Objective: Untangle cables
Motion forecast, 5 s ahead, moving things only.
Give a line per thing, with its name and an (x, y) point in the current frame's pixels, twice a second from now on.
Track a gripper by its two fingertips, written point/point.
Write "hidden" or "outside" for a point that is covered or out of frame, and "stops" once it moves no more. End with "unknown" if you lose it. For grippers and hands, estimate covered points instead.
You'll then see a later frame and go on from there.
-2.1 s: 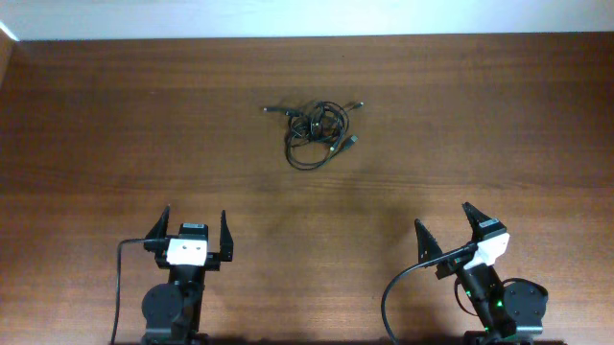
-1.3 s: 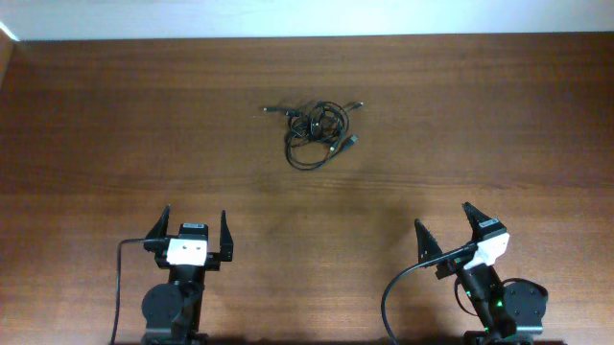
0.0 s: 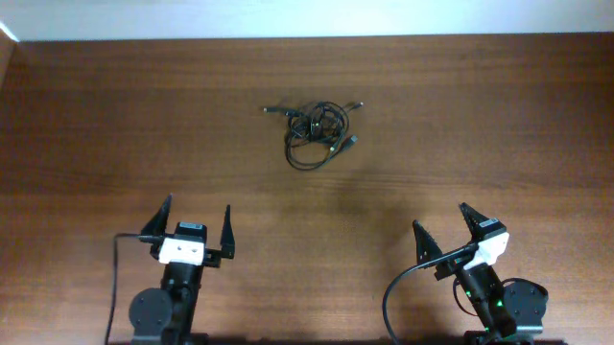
tangled black cables: (317, 131) (317, 131) (317, 131) (320, 124) (322, 116) (320, 120) (322, 144) (333, 157) (307, 154) (263, 147) (248, 140)
robot's left gripper: (172, 199)/(227, 207) (186, 112)/(239, 133) (205, 55)/(254, 76) (315, 106)/(344, 108) (350, 92)/(350, 92) (325, 88)/(325, 88) (261, 109)/(273, 108) (303, 128)/(323, 129) (319, 172)/(335, 170) (241, 152)/(262, 155) (235, 142)/(249, 137)
robot's right gripper: (417, 223)/(461, 206) (427, 211)/(473, 188) (422, 121)/(463, 114) (413, 132)/(448, 129) (412, 129)/(448, 126) (327, 103)/(336, 103) (378, 134)/(378, 134) (423, 154)/(423, 154) (423, 154)/(423, 154) (410, 154)/(411, 154) (430, 147)/(437, 149)

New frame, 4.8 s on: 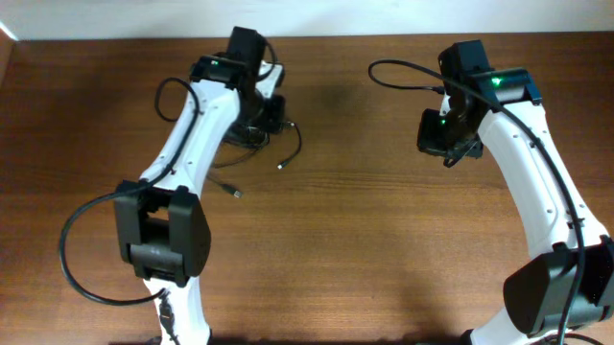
tangled black cables: (251, 140) (242, 141) (241, 126) (243, 126) (283, 111) (310, 110) (316, 117) (315, 119) (316, 122) (319, 127) (281, 131)
robot's left gripper: (264, 124)/(281, 126) (227, 153)/(244, 145) (222, 149)/(245, 140) (223, 133)/(227, 131) (273, 83)/(273, 83) (294, 100)/(294, 100) (288, 98)/(288, 98) (220, 88)/(220, 88) (300, 76)/(300, 76) (292, 77)/(292, 77) (227, 106)/(229, 106)
robot's right gripper: (431, 150)/(436, 151) (429, 148)/(438, 150) (427, 146)/(438, 148) (427, 145)/(438, 147) (382, 129)/(390, 130) (326, 115)/(340, 116) (342, 128)/(343, 128) (429, 132)/(440, 136) (324, 130)/(346, 124) (339, 127)/(339, 127) (492, 68)/(492, 68)

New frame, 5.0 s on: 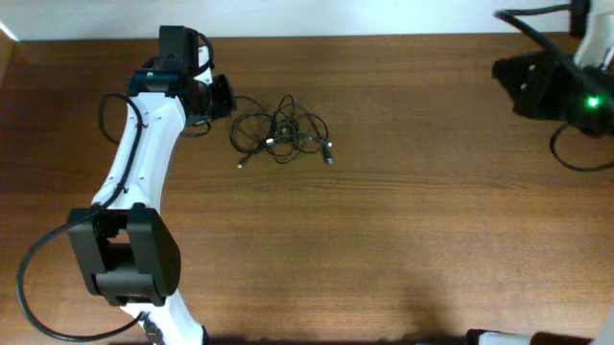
tangled black cables: (281, 131) (286, 134) (304, 119) (322, 105) (326, 90) (314, 84) (251, 109) (334, 130) (360, 145) (368, 158) (349, 103)
robot's left gripper: (227, 106)/(229, 106) (274, 154)/(287, 154) (272, 166)/(281, 166) (301, 119)/(301, 119) (334, 52)/(334, 52) (286, 2)/(286, 2) (182, 50)/(182, 50) (315, 64)/(321, 65) (329, 127)/(357, 140) (371, 173)/(389, 185) (366, 91)/(367, 91)
robot's right gripper: (492, 68)/(492, 68) (445, 86)/(462, 90) (447, 87)/(467, 92) (447, 88)/(468, 93) (323, 67)/(340, 71) (334, 81)/(350, 87) (451, 104)/(451, 104) (483, 104)/(484, 104) (470, 103)/(498, 111) (470, 103)/(502, 111) (443, 100)/(472, 107)

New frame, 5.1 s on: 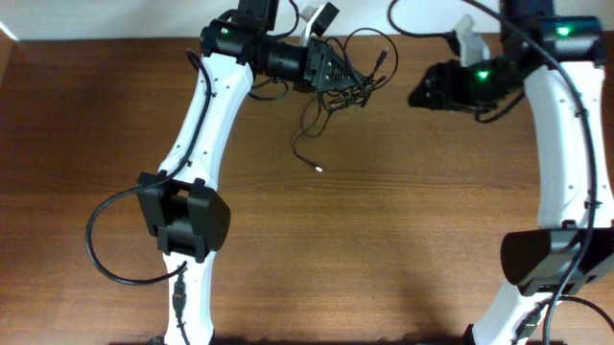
tangled black cables: (343, 88) (328, 94) (312, 99) (297, 104) (325, 125) (346, 149) (380, 160) (393, 165) (379, 160) (360, 153) (342, 146)
robot's left gripper: (361, 80)/(361, 79) (355, 70)/(355, 69) (283, 73)/(283, 73) (266, 59)/(266, 59) (316, 61)/(316, 61) (302, 90)/(323, 85) (355, 116)/(367, 122) (392, 136)/(403, 143) (318, 86)/(339, 88) (375, 101)/(402, 96) (358, 130)/(358, 130)
robot's right gripper: (410, 100)/(436, 104) (354, 78)/(363, 80) (461, 100)/(461, 100) (420, 108)/(444, 111) (310, 84)/(331, 74) (370, 74)/(370, 74) (445, 10)/(445, 10) (450, 20)/(450, 20) outside outside outside

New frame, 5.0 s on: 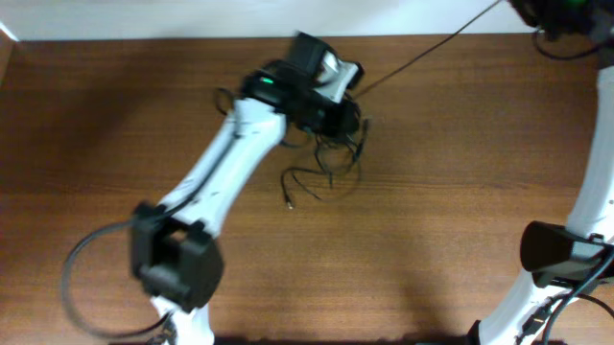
tangled black cables: (342, 146) (289, 140) (293, 106) (285, 107) (286, 116) (284, 104) (304, 104) (346, 114) (336, 109) (329, 103) (236, 132)
robot's left gripper: (358, 130)/(358, 130) (202, 99)/(202, 99) (269, 73)/(269, 73) (288, 68)/(288, 68) (315, 85)/(315, 85) (257, 85)/(257, 85) (242, 84)/(242, 84) (299, 82)/(299, 82) (297, 69)/(297, 69) (303, 56)/(303, 56) (194, 88)/(194, 88)
robot's right gripper: outside outside (387, 63)/(413, 66) (318, 62)/(346, 65) (314, 53)/(338, 62) (422, 21)/(423, 21) outside (462, 61)/(500, 77) (312, 80)/(329, 83) (297, 45)/(300, 46) (464, 64)/(464, 64)

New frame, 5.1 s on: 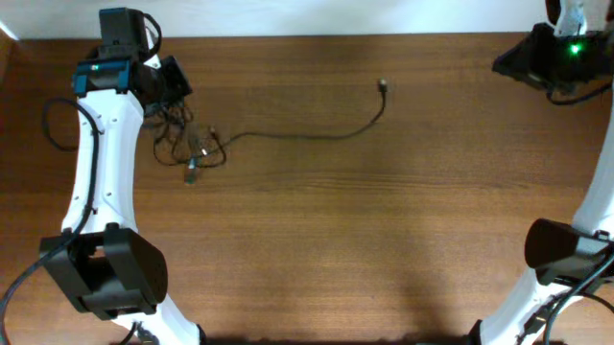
tangled black cables: (213, 139) (322, 119) (320, 123) (316, 123) (331, 116) (362, 106) (393, 96) (361, 132) (336, 161) stops
robot's left gripper: (175, 92)/(175, 92) (283, 73)/(285, 74) (300, 80)/(301, 78) (289, 56)/(290, 54) (282, 68)/(287, 63) (330, 85)/(350, 91) (233, 94)/(233, 94) (170, 41)/(170, 41) (179, 59)/(179, 59) (191, 59)/(191, 59) (191, 60)/(191, 60)
robot's right gripper: (494, 65)/(494, 65) (343, 81)/(375, 77) (325, 62)/(325, 62) (281, 98)/(297, 86) (335, 76)/(335, 76) (351, 75)/(351, 75) (511, 58)/(511, 58) (512, 136)/(520, 139) (361, 125)/(387, 127) (332, 150)/(346, 148) (341, 167)/(341, 167)

